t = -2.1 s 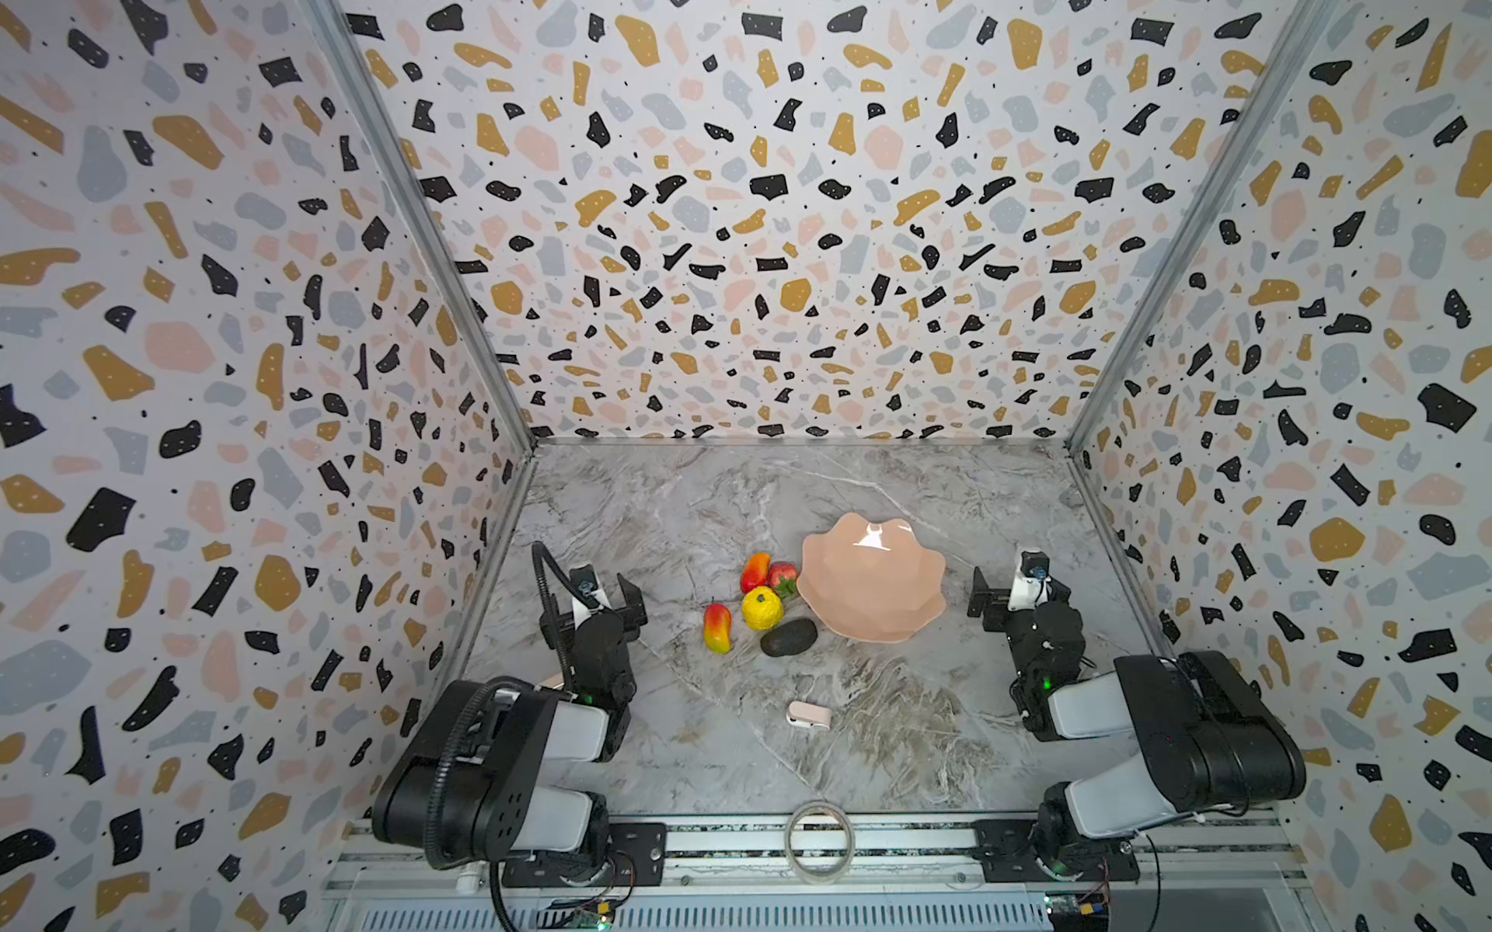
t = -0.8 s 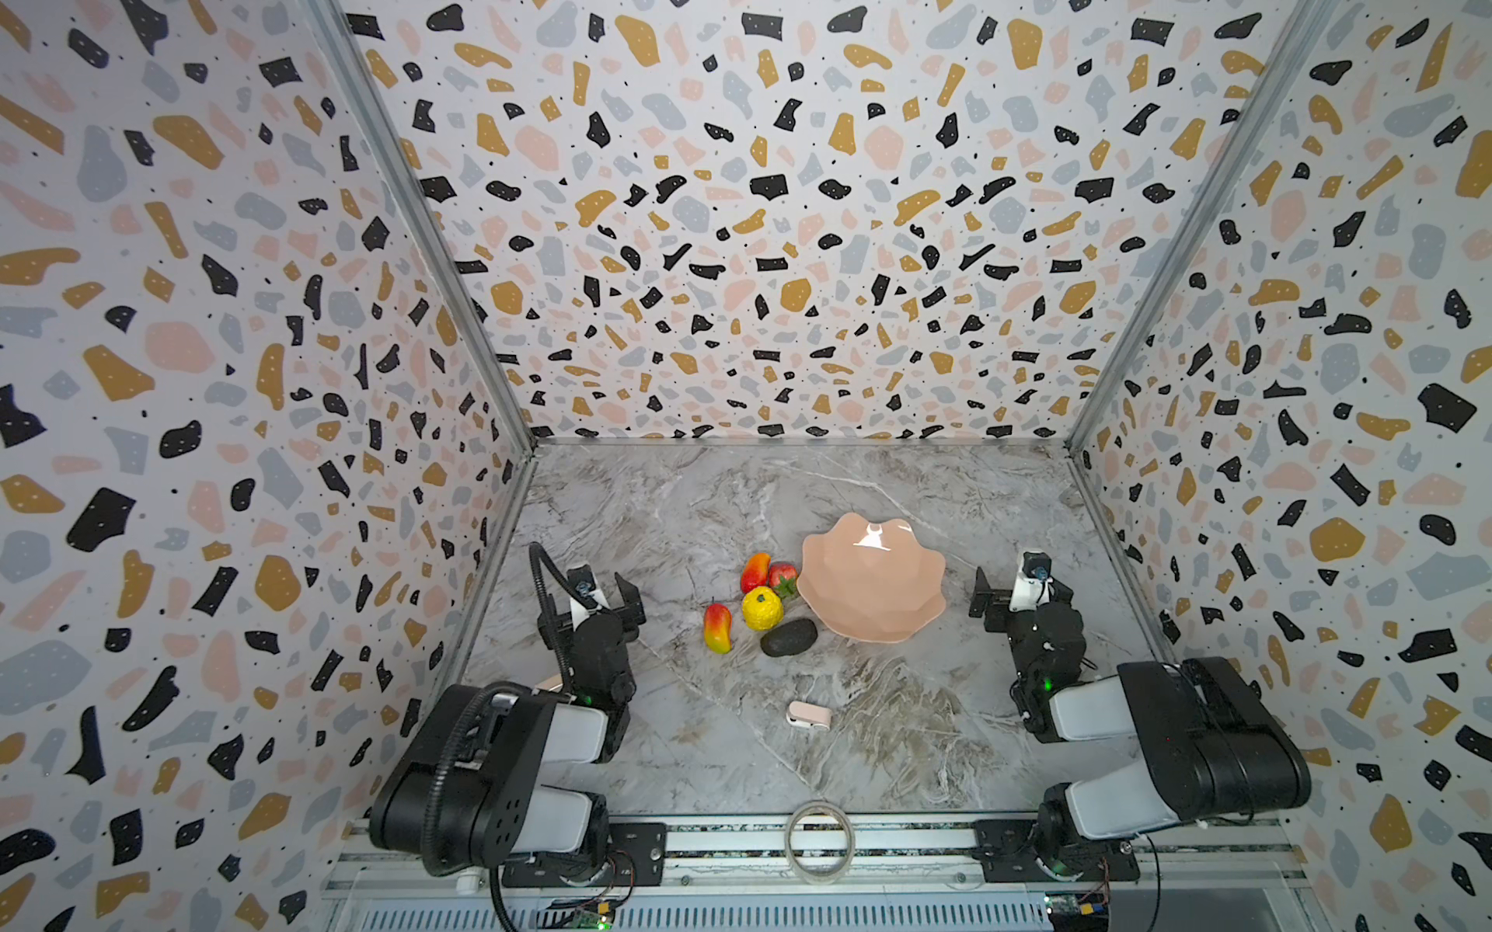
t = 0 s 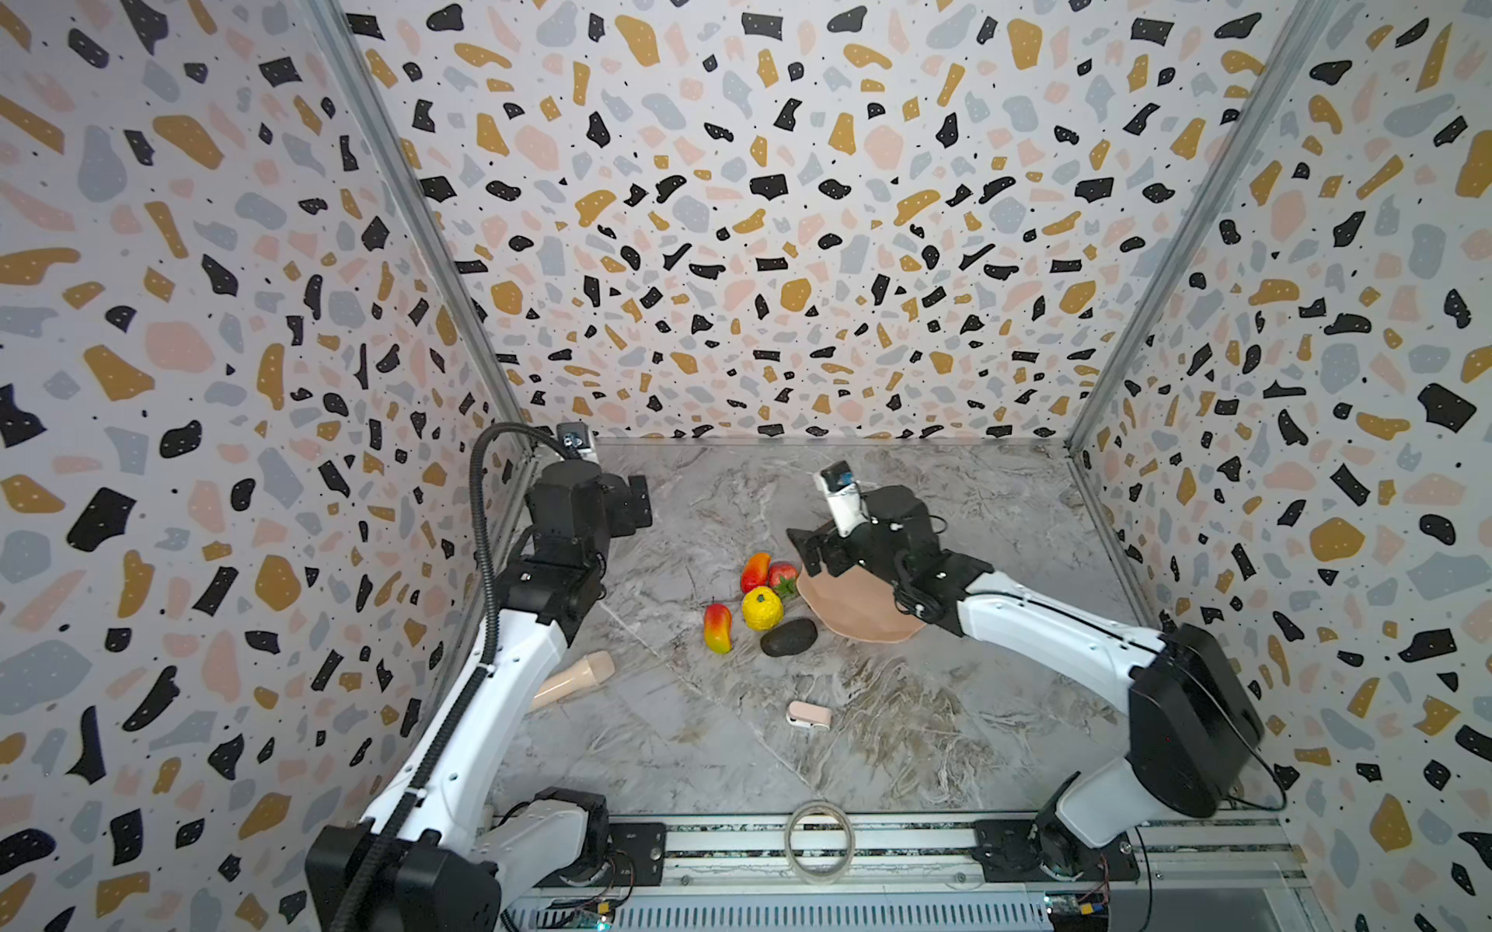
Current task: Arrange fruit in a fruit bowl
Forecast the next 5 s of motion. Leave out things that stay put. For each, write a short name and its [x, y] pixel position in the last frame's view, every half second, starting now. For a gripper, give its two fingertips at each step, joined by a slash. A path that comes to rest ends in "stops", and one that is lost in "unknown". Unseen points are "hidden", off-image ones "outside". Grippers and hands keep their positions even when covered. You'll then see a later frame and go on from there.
yellow apple: [762, 608] [762, 608] [762, 608] [762, 608] [770, 605] [807, 589] [845, 573] [867, 569] [867, 582] [867, 586] hidden
left gripper: [583, 480]/[639, 475] [611, 510]/[654, 505] [634, 534]/[667, 529] [634, 534]/[667, 532] [635, 536]/[670, 534] [637, 536]/[672, 534] stops
right gripper: [788, 531]/[818, 520] [761, 575]/[796, 560] [739, 611]/[778, 593] [742, 615]/[776, 597] [752, 612]/[782, 596] [792, 598]/[820, 581] [832, 584]/[858, 566] [856, 580]/[882, 562] [856, 592]/[884, 573] [841, 580]/[879, 562] [773, 628]/[804, 598]

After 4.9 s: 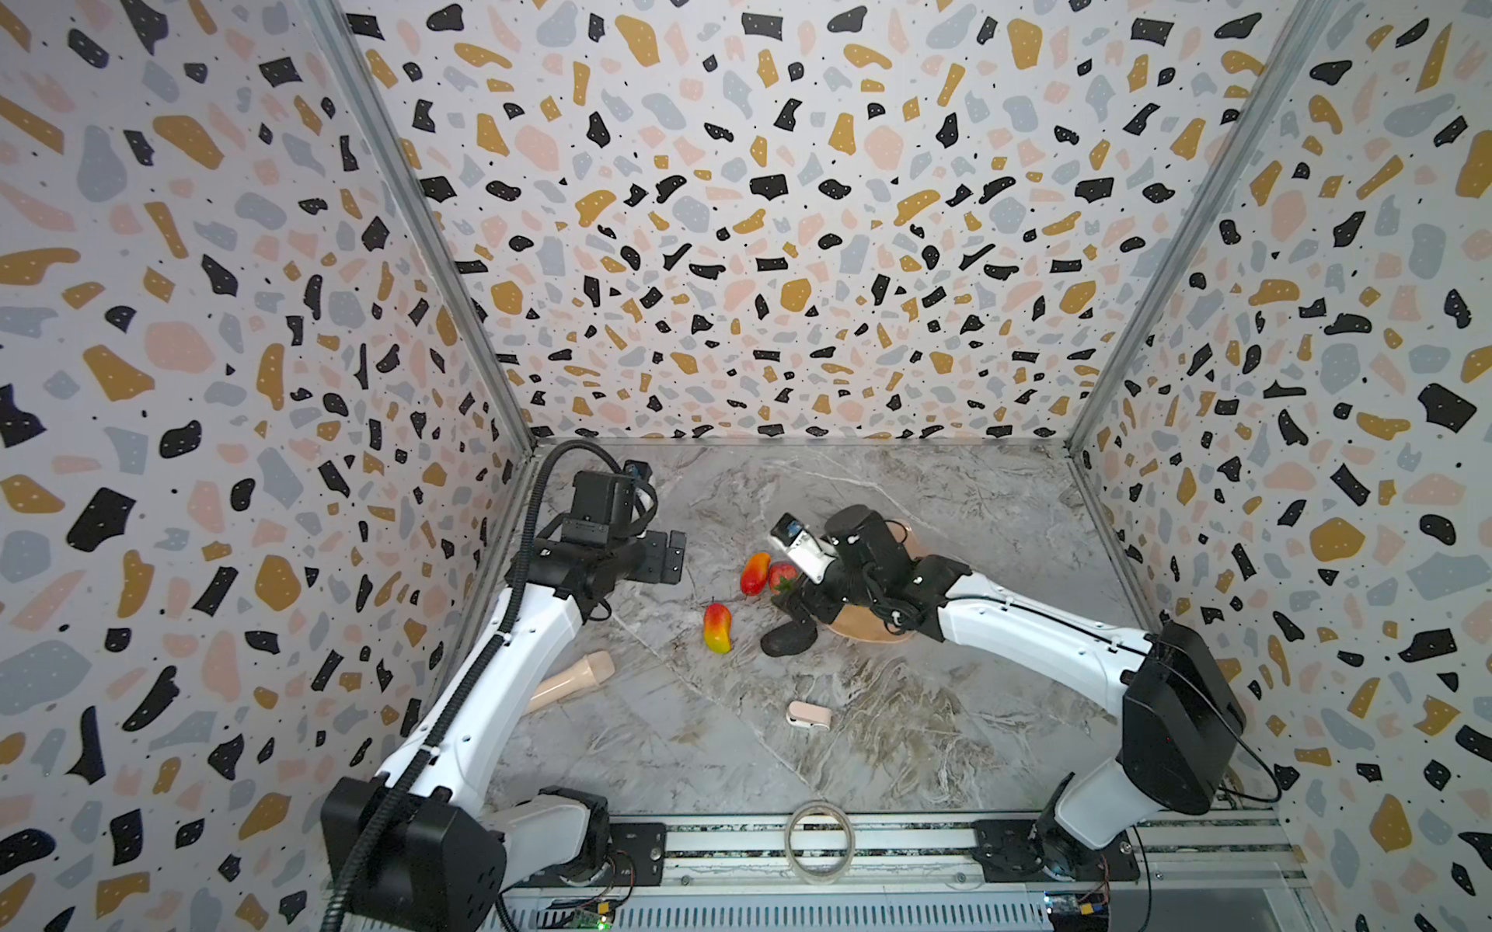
dark avocado: [788, 636] [788, 636] [788, 637] [788, 640] [786, 643] [787, 644] [805, 632] [847, 600] [890, 568] [905, 559] [902, 567]
right gripper: [781, 610]/[811, 585] [765, 665]/[792, 625] [777, 668]/[794, 627] [780, 661]/[793, 629] [774, 650]/[794, 621] [777, 657]/[795, 627] [798, 650]/[812, 621] [839, 615]/[856, 589] [881, 580]/[899, 558] [895, 570]/[914, 549] [891, 577]/[912, 556]

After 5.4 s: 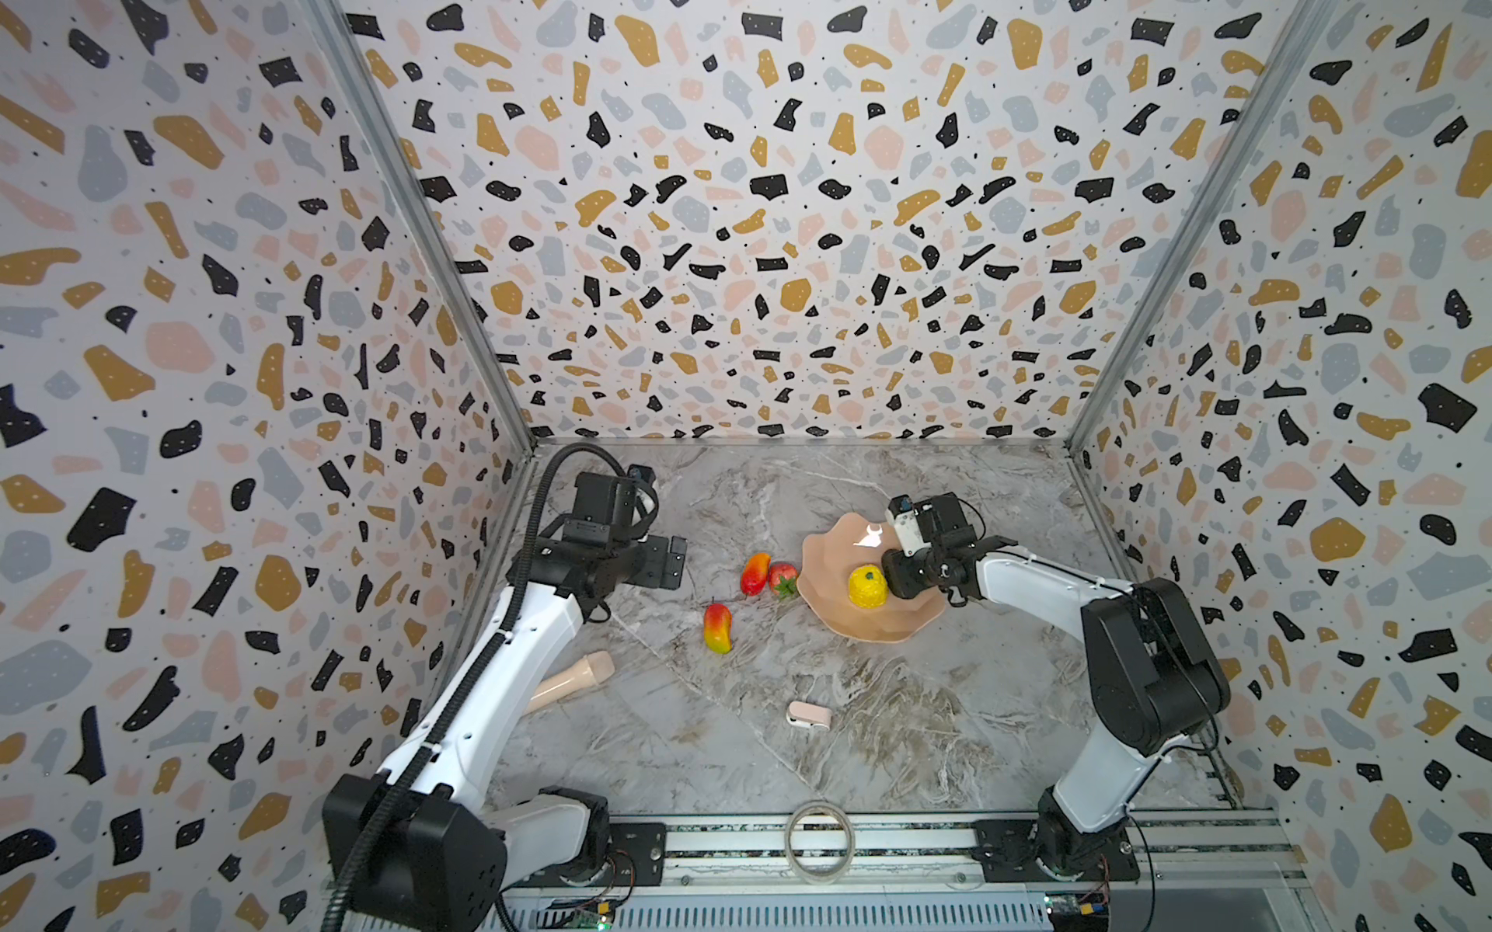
red and yellow mango: [716, 624] [716, 624] [716, 624] [716, 624] [717, 623] [748, 610] [798, 590] [829, 582] [832, 592] stops
right gripper: [888, 582]/[909, 562] [877, 581]/[909, 558] [841, 575]/[879, 551] [747, 609]/[783, 586] [707, 632]/[736, 610] [740, 625]/[765, 604] [792, 606]/[817, 585] [824, 598]/[849, 577] [827, 606]/[851, 585] [824, 608]/[853, 585] [793, 597]/[825, 572]

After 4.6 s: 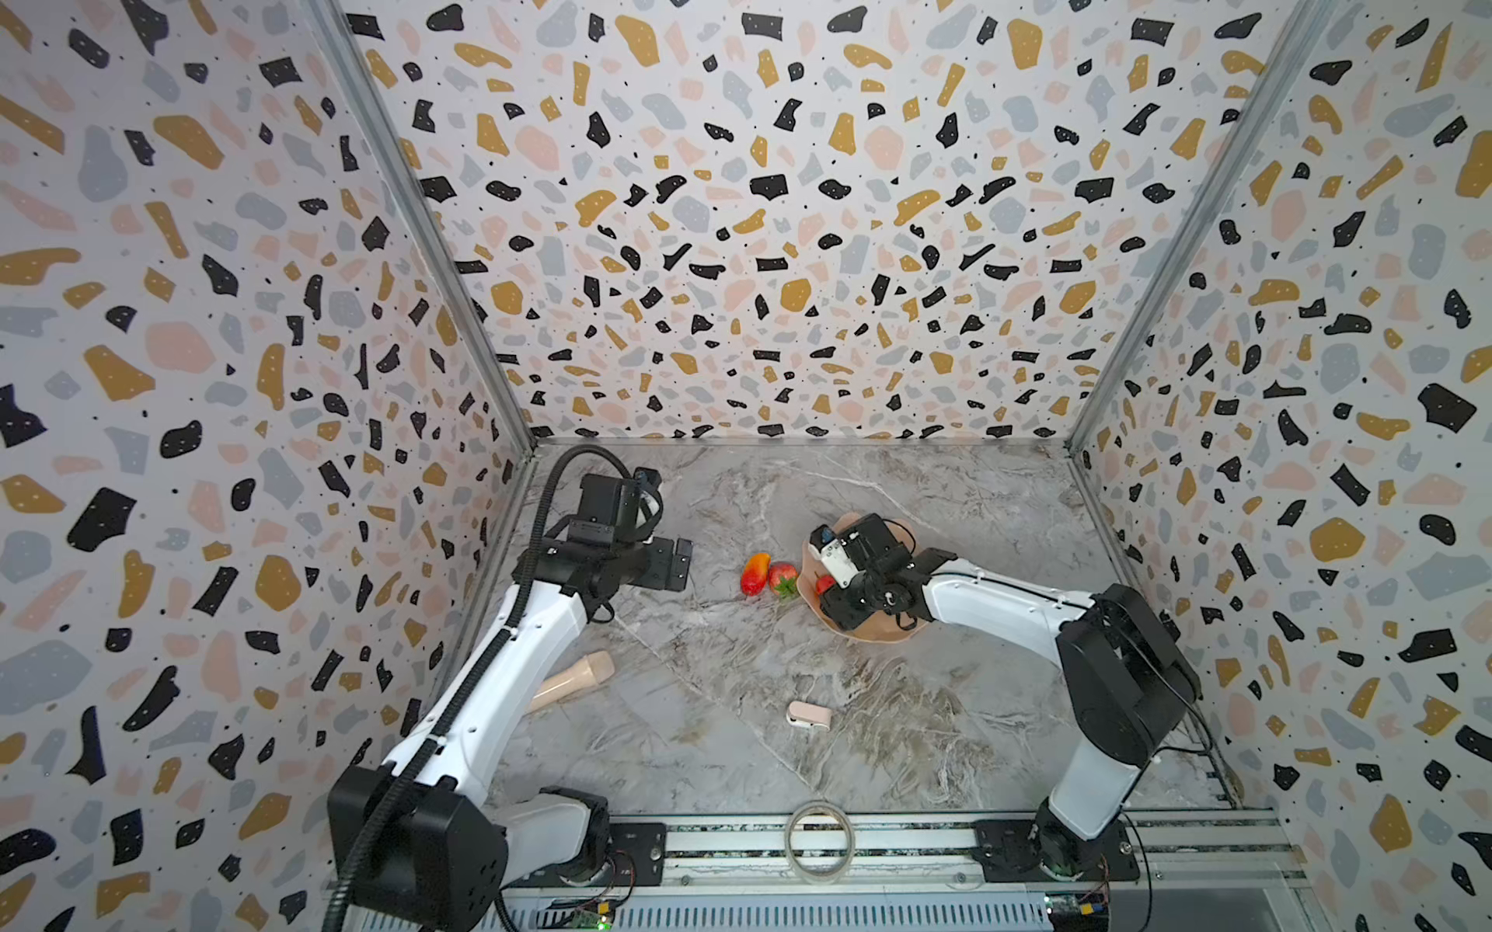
red and orange mango: [755, 571] [755, 571] hidden hidden hidden hidden [826, 525] [851, 550] [847, 561] stops
right gripper: [823, 608]/[853, 585] [786, 594]/[818, 569] [747, 590]/[781, 567] [735, 588]/[772, 566] [736, 587]/[769, 568] [769, 560]/[798, 541] [814, 538]/[842, 520] [839, 559]/[867, 545] [837, 567]/[865, 553] [834, 567]/[866, 553] [820, 555]/[856, 541]

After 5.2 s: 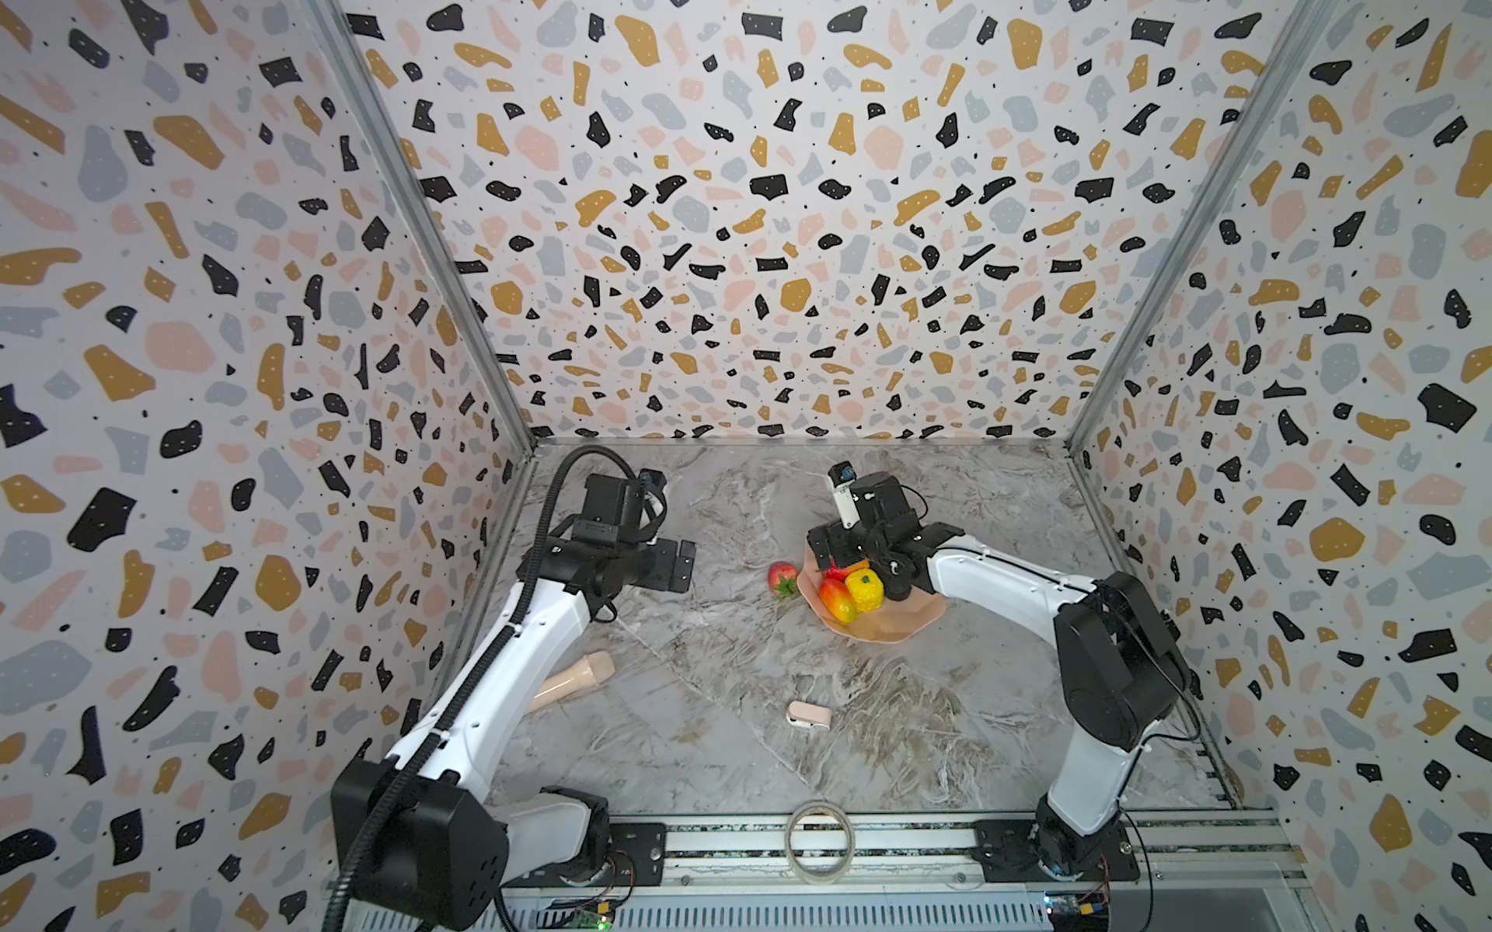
red strawberry with green leaves: [783, 578] [783, 578] [783, 578] [782, 580] [781, 584] [780, 589] [779, 592] [781, 594] [778, 593] [769, 589] [825, 552]
right gripper: [811, 548]/[849, 534] [773, 563]/[813, 545] [739, 579]/[782, 565] [750, 586]/[790, 573] [757, 588]/[791, 574] [755, 590]/[793, 577] [755, 593]/[793, 581] [762, 596]/[793, 582] [759, 595]/[790, 581] [751, 589]/[781, 576] [808, 549]/[838, 536]

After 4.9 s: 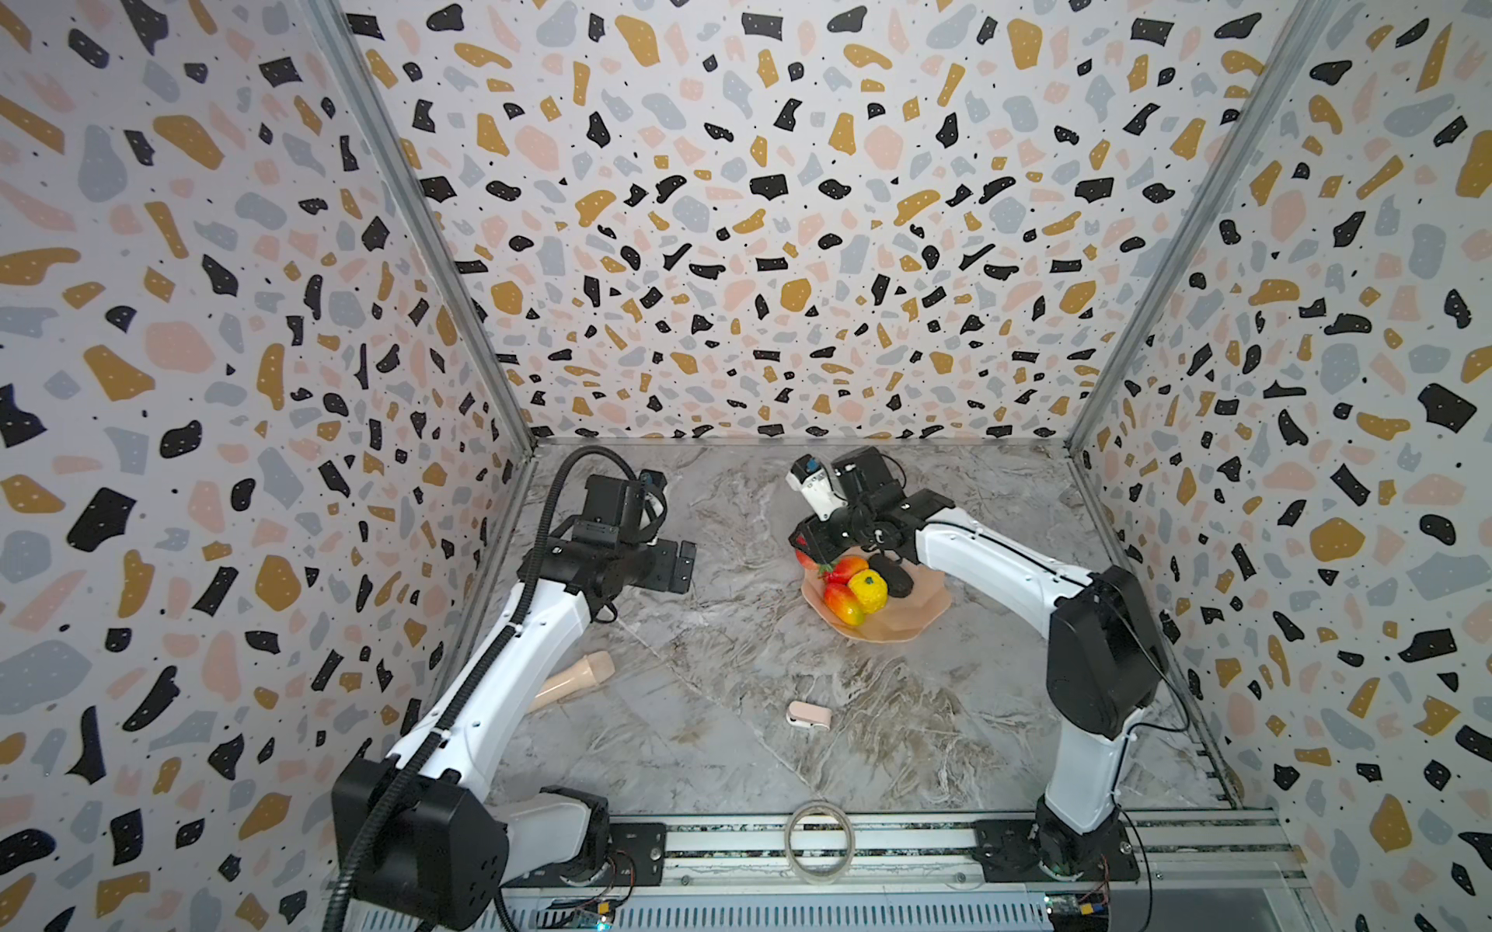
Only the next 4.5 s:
red strawberry with green leaves: [811, 550] [894, 571] [908, 603] [903, 614] [895, 608] stops
left gripper: [660, 545]/[695, 545] [660, 545]/[695, 545] [663, 545]/[698, 545] [664, 545]/[700, 545] [664, 545]/[702, 545] [664, 545]/[702, 545] [611, 531]/[660, 524] [570, 590]/[640, 571] [555, 596]/[625, 578] [557, 594]/[622, 573]
right gripper: [795, 548]/[825, 534] [873, 568]/[903, 555] [891, 602]/[918, 586] [889, 610]/[917, 596] [884, 608]/[911, 592] [874, 603]/[914, 585] [967, 522]/[1026, 531] [984, 569]/[1056, 581] stops

